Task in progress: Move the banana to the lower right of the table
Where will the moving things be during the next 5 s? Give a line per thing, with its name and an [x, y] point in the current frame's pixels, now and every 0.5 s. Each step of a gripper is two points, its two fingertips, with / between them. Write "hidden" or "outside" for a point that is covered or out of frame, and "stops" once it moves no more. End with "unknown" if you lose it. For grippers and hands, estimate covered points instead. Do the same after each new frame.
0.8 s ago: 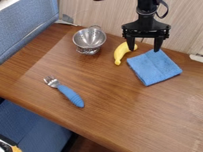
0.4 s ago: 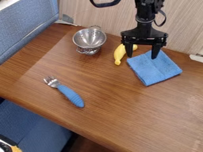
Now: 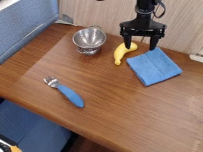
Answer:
yellow toy banana: [123, 51] [123, 51] [122, 51] [122, 51] [121, 51] [121, 47] [130, 36] [133, 54] [130, 80] [127, 105] [128, 109]
small steel colander: [89, 40] [89, 40] [88, 40] [87, 39] [86, 39] stops
black robot gripper: [128, 49]/[151, 50] [115, 46]/[136, 47] [108, 45]/[126, 46] [110, 49]/[126, 49] [111, 52]/[126, 52] [112, 50]/[127, 51] [120, 39]/[136, 39] [123, 55]/[142, 56] [121, 80]/[139, 83] [118, 104]/[135, 109] [117, 110]/[138, 117]

